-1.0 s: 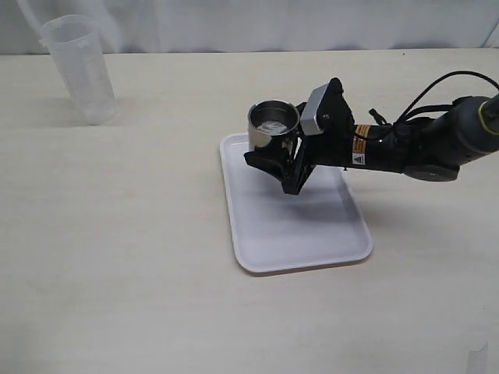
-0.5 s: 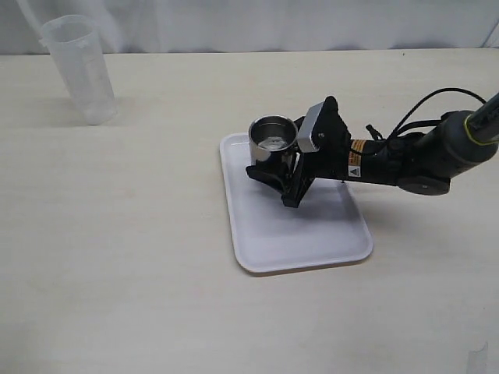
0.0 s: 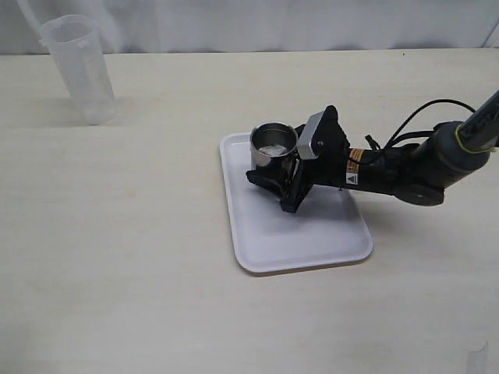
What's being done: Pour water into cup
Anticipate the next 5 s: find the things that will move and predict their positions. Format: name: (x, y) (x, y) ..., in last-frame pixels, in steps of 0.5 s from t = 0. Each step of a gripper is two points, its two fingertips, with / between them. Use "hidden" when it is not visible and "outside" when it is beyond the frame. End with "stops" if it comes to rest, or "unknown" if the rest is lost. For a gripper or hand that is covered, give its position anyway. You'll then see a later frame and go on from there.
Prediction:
robot's right gripper: (246, 172)/(263, 140) (245, 179)/(262, 147) (244, 179)/(262, 147) (243, 178)/(262, 146) (242, 175)/(264, 139) (239, 177)/(262, 134) (240, 164)/(265, 115) (239, 103)/(267, 49) (298, 14)/outside (408, 5)/outside outside

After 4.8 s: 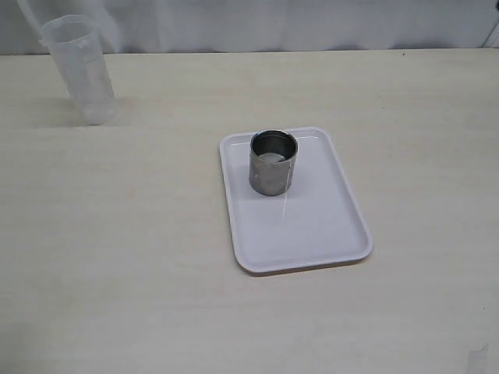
robot's right gripper: outside outside outside outside outside outside (485, 229)/outside outside outside stops

